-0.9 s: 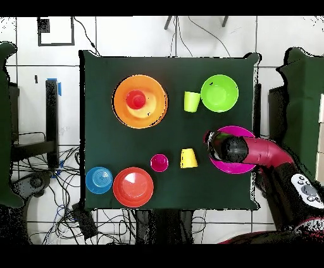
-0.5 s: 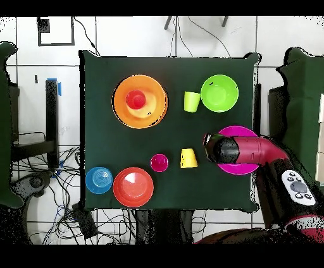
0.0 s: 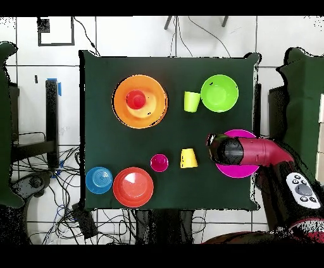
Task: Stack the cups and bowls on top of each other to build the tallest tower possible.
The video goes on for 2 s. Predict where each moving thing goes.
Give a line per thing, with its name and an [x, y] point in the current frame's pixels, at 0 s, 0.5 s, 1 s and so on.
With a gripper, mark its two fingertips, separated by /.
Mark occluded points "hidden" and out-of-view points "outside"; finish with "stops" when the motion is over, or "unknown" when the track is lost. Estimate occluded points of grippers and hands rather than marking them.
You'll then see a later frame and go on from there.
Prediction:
magenta bowl: [238, 154] [239, 153] [249, 151] [255, 150] [256, 151]
gripper: [218, 139]/[220, 139] [219, 139]/[220, 140] [227, 140]/[227, 140] [235, 139]/[235, 139] [237, 138]/[237, 138]

